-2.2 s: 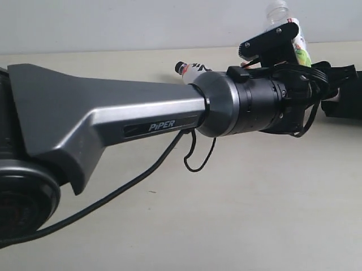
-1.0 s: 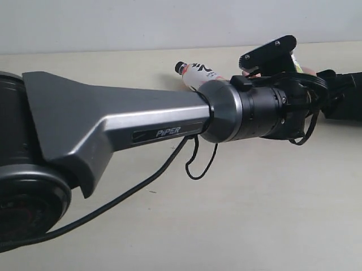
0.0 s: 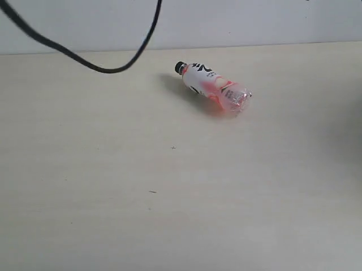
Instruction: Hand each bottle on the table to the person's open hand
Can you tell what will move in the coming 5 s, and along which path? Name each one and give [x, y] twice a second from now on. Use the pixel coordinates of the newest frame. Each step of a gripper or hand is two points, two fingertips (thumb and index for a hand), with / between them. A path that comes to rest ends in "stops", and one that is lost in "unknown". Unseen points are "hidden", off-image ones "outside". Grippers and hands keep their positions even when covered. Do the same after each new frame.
person's hand: outside outside outside outside outside outside outside [261, 78]/[229, 98] [258, 81]/[222, 111] [256, 84]/[222, 115] [259, 82]/[225, 111]
robot's left gripper: outside [276, 62]/[278, 63] [129, 109]/[130, 110] [56, 102]/[56, 103] [31, 154]/[31, 155] outside outside outside outside outside outside

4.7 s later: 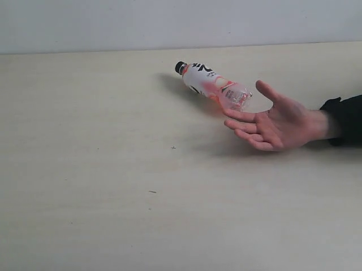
pink bottle with black cap: [214, 87] [214, 87] [214, 87] [214, 87] [214, 87] [214, 87] [213, 70] [234, 24] [255, 29] [266, 76] [277, 123]
person's hand: [258, 83]/[225, 112] [260, 82]/[226, 111] [261, 82]/[226, 110] [262, 83]/[226, 109] [262, 83]/[227, 109] [262, 84]/[227, 109] [261, 85]/[227, 109] [260, 85]/[227, 109] [261, 83]/[228, 109] [264, 80]/[228, 110] [266, 77]/[229, 111]
robot's right gripper: outside outside outside [240, 32]/[267, 20] [210, 55]/[239, 38] [206, 101]/[228, 77] [214, 97]/[225, 83] outside [275, 54]/[301, 43] [265, 119]/[289, 110] [261, 130]/[285, 122]

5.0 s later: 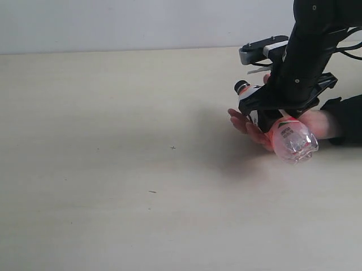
pink bottle with black cap: [277, 123] [279, 123] [284, 118] [307, 80] hidden hidden hidden hidden hidden hidden hidden
person's hand: [266, 77]/[229, 111] [267, 76]/[231, 109] [269, 76]/[235, 104] [289, 47]/[258, 65] outside outside outside outside outside outside outside
robot's right gripper: [261, 130]/[285, 122] [256, 133]/[293, 121] [258, 113]/[301, 99] [355, 88]/[355, 88] outside outside outside outside outside outside outside

